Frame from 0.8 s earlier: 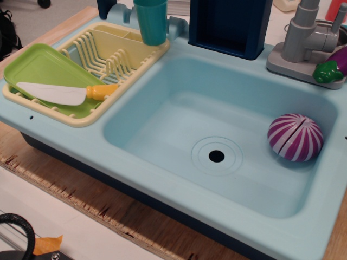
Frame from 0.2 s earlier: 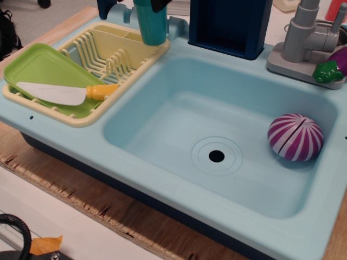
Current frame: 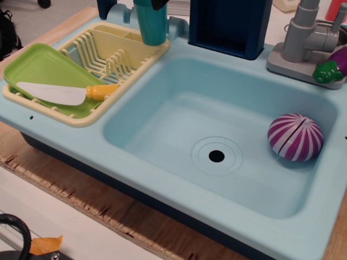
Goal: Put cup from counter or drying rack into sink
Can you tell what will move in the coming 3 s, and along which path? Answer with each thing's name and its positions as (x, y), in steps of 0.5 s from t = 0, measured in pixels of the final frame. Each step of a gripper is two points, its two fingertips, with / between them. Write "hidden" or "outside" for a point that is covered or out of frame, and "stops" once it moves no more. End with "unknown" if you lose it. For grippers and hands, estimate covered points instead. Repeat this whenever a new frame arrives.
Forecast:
teal plastic cup: (151, 19) (151, 19) (157, 19) (162, 22) (164, 27) (170, 36) (195, 74)
black robot gripper: (157, 10)/(120, 0) (159, 10)/(122, 0) (167, 12)/(132, 2) (175, 25)/(142, 13) (177, 39)/(150, 25) (181, 44)/(162, 30) (203, 50)/(187, 45)

